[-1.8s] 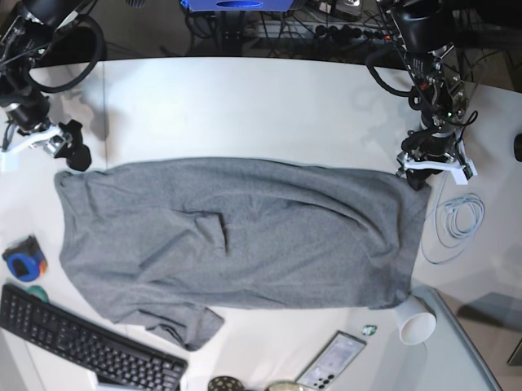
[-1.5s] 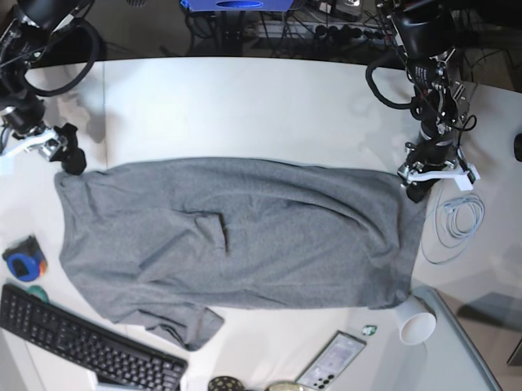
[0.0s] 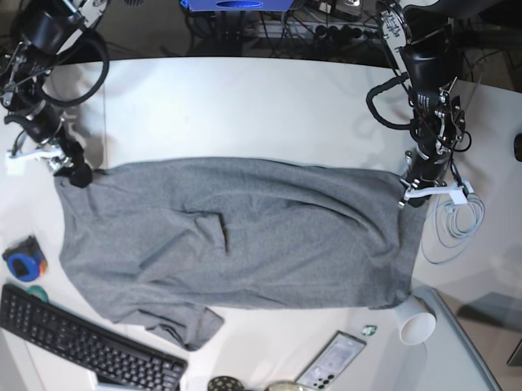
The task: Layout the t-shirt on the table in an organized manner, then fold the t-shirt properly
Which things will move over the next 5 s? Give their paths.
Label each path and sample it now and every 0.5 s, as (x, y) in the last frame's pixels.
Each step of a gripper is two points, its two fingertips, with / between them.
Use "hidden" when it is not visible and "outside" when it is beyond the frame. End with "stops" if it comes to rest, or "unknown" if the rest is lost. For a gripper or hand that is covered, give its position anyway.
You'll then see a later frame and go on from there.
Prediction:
grey t-shirt: (235, 238) (236, 238) (237, 237) (232, 246) (230, 261) (233, 301) (215, 325) (197, 350) (209, 245) (213, 231) (217, 216)
robot's left gripper: (415, 199)/(414, 200) (416, 196)/(415, 197) (418, 195)/(417, 197) (427, 194)/(426, 195) (456, 282)/(455, 283) (457, 335)/(456, 337) (449, 385)/(448, 386) (435, 389)/outside (408, 215)/(407, 216) (409, 170)/(408, 170) (409, 164)/(408, 165)
robot's right gripper: (78, 188)/(67, 166) (69, 203)/(65, 183) (69, 192)/(69, 189) (56, 191)/(55, 190) (32, 257)/(31, 256) (2, 321)/(0, 319) (1, 371)/(0, 369) outside (26, 183)/(25, 182) (31, 146)/(30, 144) (42, 135)/(39, 131)

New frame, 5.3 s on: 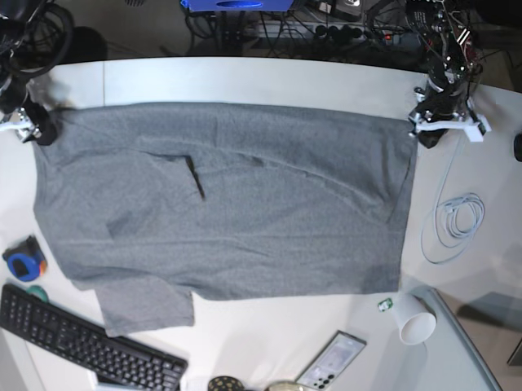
grey t-shirt: (219, 207) (219, 207) (219, 207) (226, 205) (231, 203) (232, 203) (233, 191) (222, 178) (219, 175) (217, 172) (215, 169)
robot's left gripper: (439, 132)/(429, 144) (483, 129)/(470, 149) (404, 163)/(404, 163) (419, 148)/(419, 148) (429, 168)/(429, 168) (415, 149)/(415, 149) (416, 124)/(416, 125) (399, 119)/(399, 119) (400, 110)/(400, 110) (402, 119)/(402, 119) (450, 178)/(450, 178)
robot's right gripper: (45, 144)/(34, 124) (19, 151)/(3, 131) (39, 182)/(39, 182) (44, 149)/(43, 149) (45, 170)/(43, 169) (76, 145)/(75, 144) (74, 120)/(72, 120) (52, 103)/(50, 103) (49, 95)/(47, 95) (47, 96)/(45, 95) (24, 207)/(21, 206)

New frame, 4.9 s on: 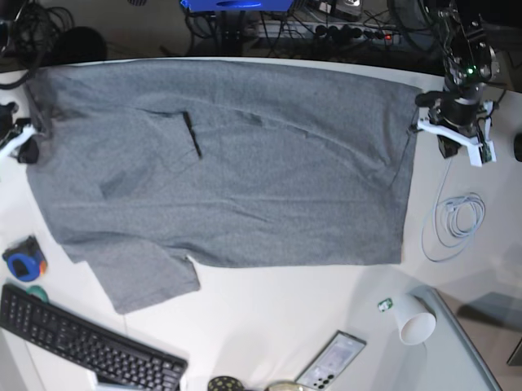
coiled white cable: (454, 222) (454, 222) (454, 222) (454, 222) (454, 222) (457, 221) (463, 218) (470, 214) stops
robot's left gripper: (446, 158)/(446, 158) (439, 196)/(439, 196) (444, 189)/(444, 189) (441, 183)/(441, 183) (450, 217)/(433, 223) (412, 222)/(388, 228) (444, 203)/(421, 208) (478, 206)/(456, 213) (427, 225)/(404, 233) (408, 228)/(386, 237) (387, 233)/(385, 233)
robot's right gripper: (31, 168)/(29, 168) (63, 244)/(44, 237) (61, 231)/(31, 221) (47, 224)/(46, 224) (54, 227)/(53, 226) (53, 228)/(53, 227) (54, 229)/(53, 229) (63, 236)/(62, 236) stops

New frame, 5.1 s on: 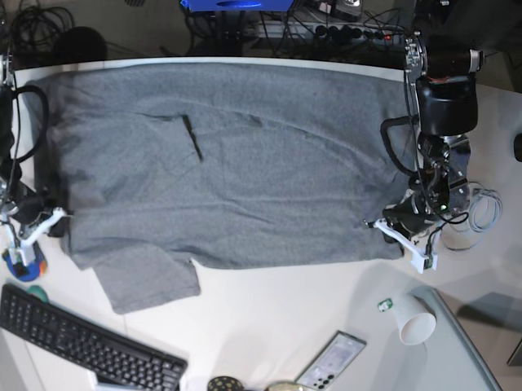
grey t-shirt: (219, 171) (218, 169) (217, 158) (218, 156) (218, 156) (218, 156) (221, 160) (223, 163) stops
robot's left gripper: (389, 238)/(387, 239) (403, 231)/(402, 231) (404, 194)/(403, 194) (403, 192)/(402, 192) (403, 197)/(402, 197) (407, 198)/(406, 198) (399, 210)/(397, 210) (402, 217)/(401, 217) (403, 211)/(395, 212) (442, 216)/(417, 223) (428, 236)/(405, 247)
robot's right gripper: (58, 238)/(58, 238) (45, 224)/(44, 224) (61, 183)/(57, 183) (73, 241)/(53, 238) (91, 235)/(72, 230) (87, 235)/(85, 235) (77, 258)/(76, 258) (93, 257)/(92, 257) (91, 256)/(90, 256) (93, 252)/(91, 252) (93, 252)/(92, 252)

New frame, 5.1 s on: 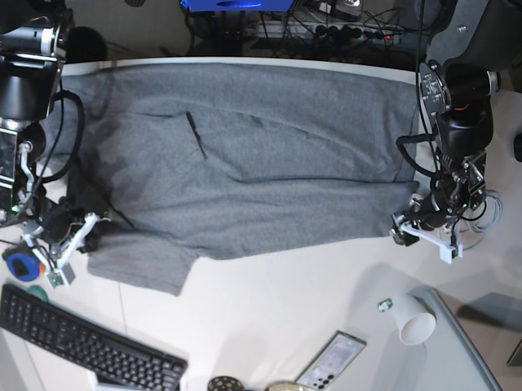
grey t-shirt: (225, 163) (225, 163) (230, 180) (226, 181) (222, 172) (221, 156) (221, 148) (224, 146) stops
robot's left gripper: (420, 230)/(397, 240) (402, 231)/(401, 232) (410, 282)/(409, 283) (396, 300)/(394, 301) (385, 237)/(384, 237) (413, 242)/(412, 242) (412, 228)/(411, 227) (416, 216)/(414, 216) (416, 210)/(414, 210) (413, 203)/(412, 203) (395, 186)/(393, 186)
robot's right gripper: (93, 252)/(92, 253) (92, 252)/(91, 253) (87, 275)/(86, 275) (80, 262)/(79, 262) (63, 225)/(62, 225) (53, 217)/(52, 218) (70, 176)/(68, 176) (59, 171)/(57, 171) (73, 154)/(72, 154) (78, 144)/(77, 145) (81, 141)/(79, 141)

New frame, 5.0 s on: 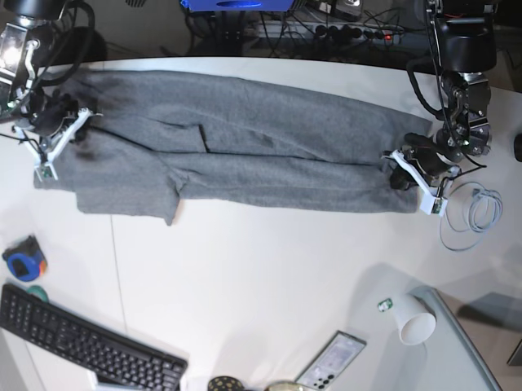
robot's left gripper: (395, 186)/(393, 186) (404, 187)/(403, 186) (447, 215)/(419, 213) (390, 187)/(390, 187) (401, 204)/(401, 204) (430, 187)/(429, 187) stops
robot's right gripper: (81, 141)/(79, 141) (87, 140)/(67, 142) (66, 182)/(46, 181) (54, 171)/(53, 171) (54, 228)/(43, 227) (93, 231)/(70, 227) (93, 221)/(71, 217) (83, 221)/(81, 221) (92, 198)/(90, 199) (102, 163)/(100, 164) (108, 131)/(106, 132)

